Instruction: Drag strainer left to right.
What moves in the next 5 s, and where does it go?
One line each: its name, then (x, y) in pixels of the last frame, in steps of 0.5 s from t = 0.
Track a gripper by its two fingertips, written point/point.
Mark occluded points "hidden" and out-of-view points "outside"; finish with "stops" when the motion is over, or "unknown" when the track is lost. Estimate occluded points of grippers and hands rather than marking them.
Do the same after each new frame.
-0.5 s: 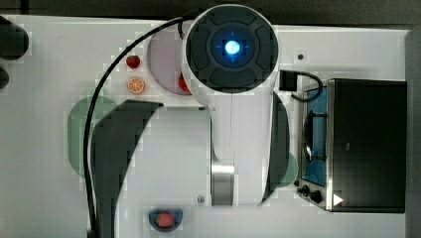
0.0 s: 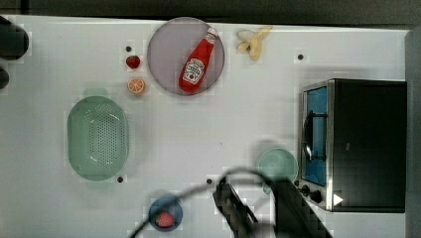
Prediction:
green oval strainer: (98, 138) (98, 138) (98, 138) (98, 138) (98, 138) (98, 138) (100, 138) (111, 138) (130, 141) (159, 139) (182, 138)
gripper: outside/(231, 199) (194, 202)/(152, 163) (109, 177)/(83, 152) (86, 175)/(71, 146) (105, 167)/(100, 140) (118, 160)/(116, 133) (120, 152)/(118, 126) (137, 158)/(138, 131) (152, 158)/(153, 131) (180, 152)/(181, 126) (204, 155)/(206, 129)

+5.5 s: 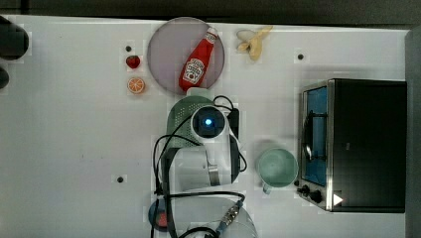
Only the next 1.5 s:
green oval strainer: (197, 137) (220, 139) (227, 139) (228, 139)
gripper: (215, 150)/(216, 124) (239, 153)/(240, 127) (246, 149)/(246, 122) (247, 156)/(237, 130)

